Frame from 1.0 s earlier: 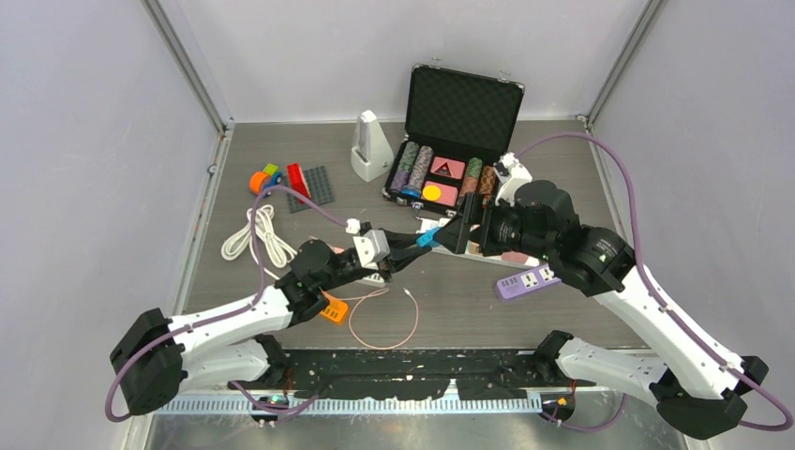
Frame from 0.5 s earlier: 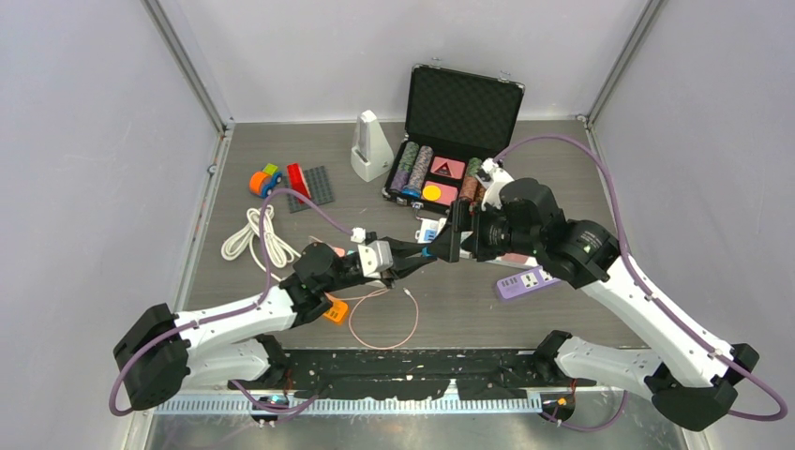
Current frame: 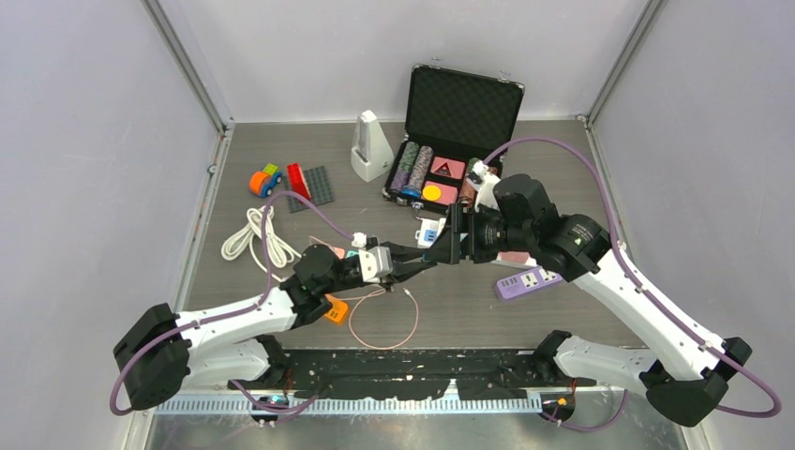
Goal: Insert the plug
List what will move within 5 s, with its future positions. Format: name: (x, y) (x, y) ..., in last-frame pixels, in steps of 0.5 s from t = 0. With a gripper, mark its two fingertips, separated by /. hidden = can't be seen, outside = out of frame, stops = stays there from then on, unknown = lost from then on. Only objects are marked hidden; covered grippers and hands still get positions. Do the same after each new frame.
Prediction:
blue plug adapter: hidden (544, 225) (552, 227) (561, 229) (559, 229) (529, 245) (492, 259) (476, 273) stops
purple power strip: (529, 282) (529, 282) (529, 282) (529, 282) (524, 282) (490, 287) (476, 281) (469, 281) stops
bundled white cord of purple strip: hidden (589, 271) (589, 271) (589, 271) (585, 272) (554, 277) (542, 275) stops
robot's left gripper: (436, 257)/(436, 260) (433, 231)/(450, 268) (493, 268)/(505, 292) (499, 279)/(512, 303) (499, 283)/(506, 298) (456, 281)/(461, 297) (441, 267)/(452, 299) (418, 258)/(433, 292) (402, 244)/(422, 279) (392, 240)/(415, 273) (389, 239)/(412, 272)
robot's right gripper: (429, 255)/(452, 253) (497, 224)/(527, 230) (542, 219)/(574, 231) (545, 219)/(577, 231) (540, 221)/(572, 232) (507, 252)/(537, 257) (472, 266)/(500, 264) (465, 279)/(492, 273) stops

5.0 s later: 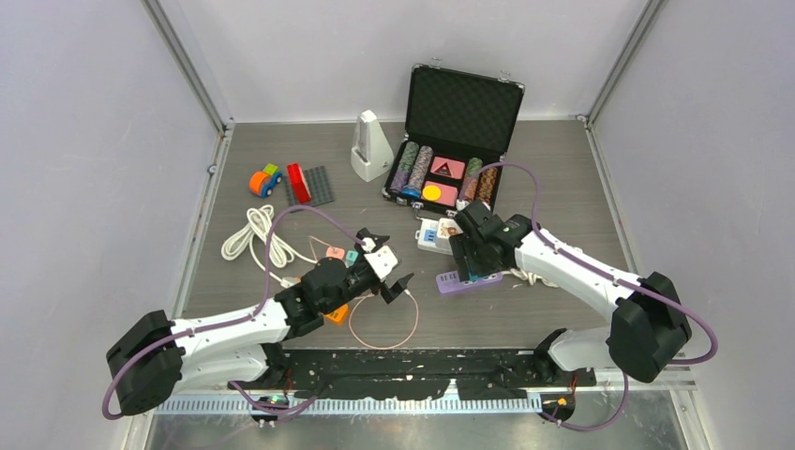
robot's left gripper: (389, 239)/(412, 272) (387, 238)/(411, 271) (386, 237)/(410, 269) (386, 237)/(410, 269) (385, 237)/(409, 269) (384, 236)/(408, 268) (377, 233)/(404, 263) (336, 206)/(374, 218) (283, 251)/(320, 246) (244, 276)/(282, 267) (213, 292)/(253, 289)
robot's right gripper: (465, 277)/(492, 269) (463, 279)/(490, 272) (460, 278)/(488, 271) (462, 277)/(490, 270) (460, 283)/(487, 275) (457, 283)/(484, 276) (452, 283)/(488, 277) (446, 238)/(483, 234) (438, 250)/(469, 242) (481, 226)/(520, 225) (641, 230)/(674, 241)

